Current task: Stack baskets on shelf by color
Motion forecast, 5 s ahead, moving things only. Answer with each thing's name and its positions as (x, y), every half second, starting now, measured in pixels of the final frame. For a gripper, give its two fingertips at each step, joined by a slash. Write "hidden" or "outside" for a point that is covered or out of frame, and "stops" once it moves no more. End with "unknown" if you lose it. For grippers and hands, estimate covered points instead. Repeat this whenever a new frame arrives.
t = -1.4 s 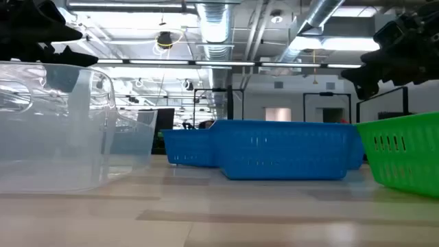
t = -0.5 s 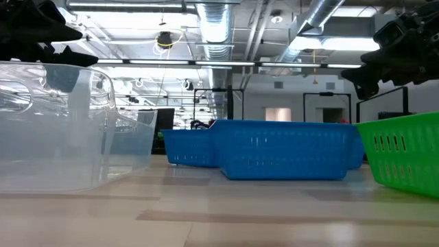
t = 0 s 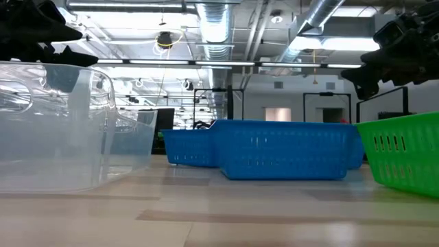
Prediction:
robot's left gripper: (96, 61)/(81, 40) (96, 61)/(81, 39) (93, 62)/(80, 36) (106, 70)/(106, 46) (106, 74)/(108, 52) (106, 74)/(109, 53) (107, 68)/(109, 46) (103, 22)/outside (103, 37)/(102, 15) (103, 40)/(102, 19) (103, 42)/(103, 21)
robot's right gripper: (361, 58)/(341, 74) (361, 58)/(341, 74) (361, 58)/(341, 74) (361, 58)/(341, 74) (358, 53)/(343, 79) (349, 56)/(340, 83) (341, 39)/(337, 68) outside/(322, 10) (334, 76)/(348, 93) (336, 136)/(351, 141) (339, 144)/(341, 144)

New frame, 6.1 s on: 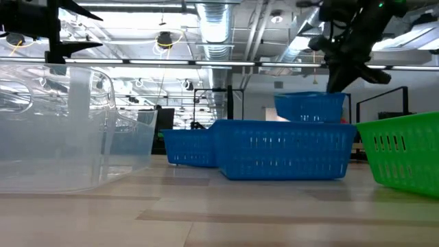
blue plastic basket: (310, 109) (288, 115) (266, 121) (262, 125) (257, 128) (255, 129) (255, 129) (255, 129) (255, 129) hidden hidden
blue plastic basket: (283, 150) (283, 150) (283, 150) (283, 150) (283, 150) (283, 150) (283, 150) (283, 150) (287, 144) (287, 128) (276, 109)
robot's right gripper: (327, 98)/(327, 98) (302, 109)/(302, 109) (279, 118)/(280, 118) (272, 120)/(274, 121) (271, 120)/(278, 124) (272, 100)/(282, 107) (281, 95)/(281, 104) (287, 111)/(275, 123) (301, 145)/(296, 149) (301, 103)/(300, 104) (276, 48)/(278, 50)

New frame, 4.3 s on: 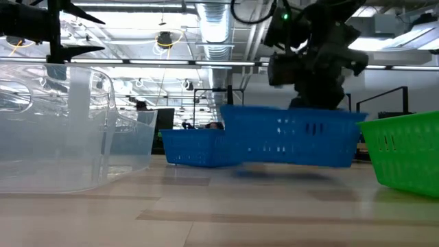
blue plastic basket: (292, 136) (280, 117) (269, 98) (260, 85) (263, 92) (260, 95) (257, 98) (255, 104) (256, 115) (255, 123) (254, 126)
robot's right gripper: (309, 137)/(308, 138) (273, 51)/(273, 52) (276, 70)/(278, 72) (276, 94)/(277, 95) (278, 98)/(280, 99) (278, 98)/(280, 99) (274, 102)/(276, 103) (273, 108)/(275, 109) (272, 107)/(278, 110) (263, 97)/(274, 103) (254, 91)/(263, 98)

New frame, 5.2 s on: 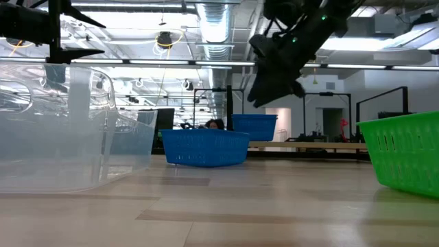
blue plastic basket: (206, 148) (206, 148) (206, 148) (206, 148) (206, 148) (208, 146) (216, 146) (248, 117) (261, 41) (262, 79) (257, 95)
robot's left gripper: (105, 51)/(106, 29) (105, 52)/(106, 31) (105, 54)/(107, 33) (105, 56)/(107, 35) (106, 54)/(107, 33) (107, 51)/(108, 29) (107, 52)/(108, 30) (106, 54)/(107, 32) (105, 56)/(107, 35) (102, 60)/(105, 40) (101, 62)/(104, 42)
robot's right gripper: (247, 102)/(254, 108) (236, 116)/(243, 121) (228, 105)/(235, 111) (226, 102)/(233, 109) (240, 114)/(251, 121) (242, 125)/(259, 135) (240, 141)/(255, 149) (266, 129)/(267, 130) (276, 54)/(277, 54) (276, 83)/(277, 84) (268, 97)/(269, 98)

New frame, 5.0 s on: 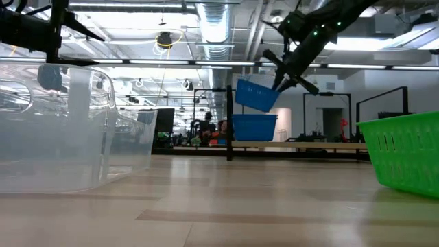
blue plastic basket: (257, 95) (254, 102) (258, 104) (258, 108) (258, 121) stops
robot's right gripper: (268, 97)/(269, 98) (263, 103)/(265, 104) (267, 104)/(269, 106) (267, 105)/(270, 107) (264, 101)/(273, 108) (273, 76)/(284, 83) (368, 53)/(380, 58) outside outside outside outside

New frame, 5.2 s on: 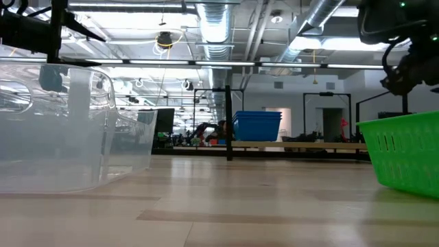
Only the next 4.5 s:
green plastic basket: hidden hidden hidden hidden (316, 100) (312, 113) (308, 122) (304, 126) (302, 128) (299, 130)
robot's right gripper: outside outside outside outside (354, 85)/(354, 85) (325, 101)/(326, 102) (316, 110)/(317, 111) (309, 115)/(310, 115) (308, 115)/(311, 116) (308, 108)/(318, 112)

